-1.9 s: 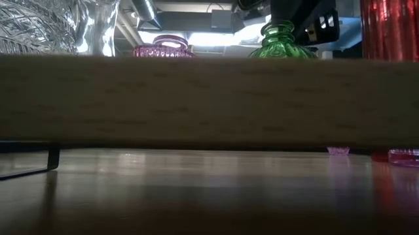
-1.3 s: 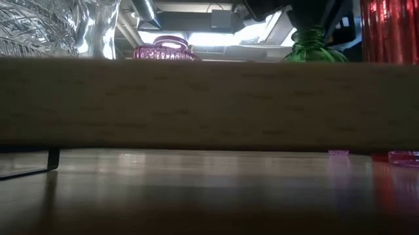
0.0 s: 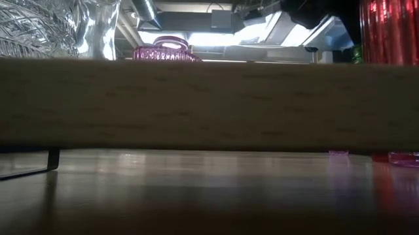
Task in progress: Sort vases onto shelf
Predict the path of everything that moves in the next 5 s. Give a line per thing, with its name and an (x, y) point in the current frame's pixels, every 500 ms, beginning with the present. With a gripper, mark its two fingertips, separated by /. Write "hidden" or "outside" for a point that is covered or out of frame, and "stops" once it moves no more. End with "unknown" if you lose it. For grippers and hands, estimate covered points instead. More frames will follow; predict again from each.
black robot gripper: (361, 55)/(373, 59) (380, 55)/(392, 59) (384, 56)/(395, 59) (384, 56)/(397, 59) (384, 56)/(401, 59) (387, 53)/(406, 57) (388, 43)/(406, 47) (388, 37)/(406, 40) (375, 25)/(394, 28) (343, 49)/(357, 48) (308, 69)/(319, 69)

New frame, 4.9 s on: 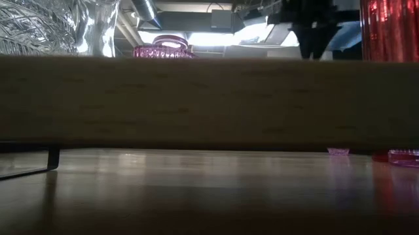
small pink flared vase: (338, 128) (338, 128) (338, 128) (333, 128) stops
black robot gripper: (306, 61)/(316, 61) (319, 98)/(331, 98) (336, 110)/(350, 110) (333, 110)/(346, 110) (332, 110)/(343, 110) (331, 112)/(342, 112) (330, 109)/(342, 109) (330, 107)/(342, 107) (330, 104)/(341, 104) (328, 104)/(340, 104) (328, 108)/(337, 108)

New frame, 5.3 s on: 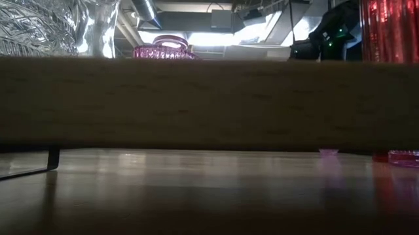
small pink flared vase: (329, 127) (284, 105) (239, 83) (210, 71) (191, 66) (175, 58) (166, 52) (156, 44) (150, 32) (146, 23) (149, 27)
wide pink ribbed vase: (167, 77) (167, 77) (167, 77) (165, 74) (161, 70) (135, 56) (108, 43) (86, 38) (74, 35) (68, 33) (64, 32)
black robot gripper: (330, 108)/(336, 108) (286, 79)/(292, 85) (242, 50)/(248, 62) (214, 33)/(221, 49) (197, 24)/(205, 43) (180, 14)/(190, 33) (172, 7)/(181, 26) (165, 2)/(173, 17) (162, 0)/(170, 7) (161, 0)/(171, 2) (165, 3)/(175, 8)

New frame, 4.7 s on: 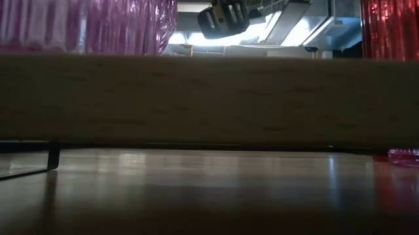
small pink flared vase: (144, 20) (153, 31) (162, 43) (170, 51) (175, 48) (178, 50) (178, 59) (174, 61) (168, 55) (167, 54) (171, 59)
black robot gripper: (160, 0)/(170, 0) (168, 5)/(178, 13) (176, 10)/(186, 26) (183, 13)/(193, 36) (187, 9)/(197, 32) (190, 10)/(200, 33) (189, 18)/(199, 42) (187, 19)/(197, 43) (182, 15)/(191, 39) (180, 15)/(188, 37) (173, 15)/(185, 34)

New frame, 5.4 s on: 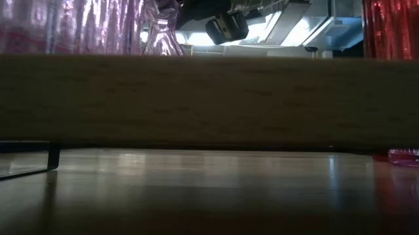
black robot gripper: (165, 11)/(178, 26) (165, 9)/(178, 24) (165, 7)/(178, 23) (168, 2)/(180, 18) outside outside outside (399, 62)/(416, 62) (389, 87)/(404, 87) (382, 101)/(394, 101) (379, 102)/(389, 102)

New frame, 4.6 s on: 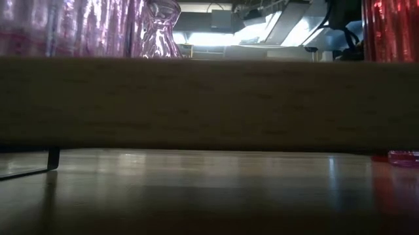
red ribbed vase: (385, 127) (380, 127) (378, 127) (299, 82) (291, 42) (317, 17) (329, 19) (340, 26) (331, 29) (328, 29) (326, 29)
black robot gripper: (381, 103)/(393, 103) (378, 102)/(387, 102) (364, 92)/(371, 93) (317, 56)/(325, 60) outside outside outside outside outside outside outside

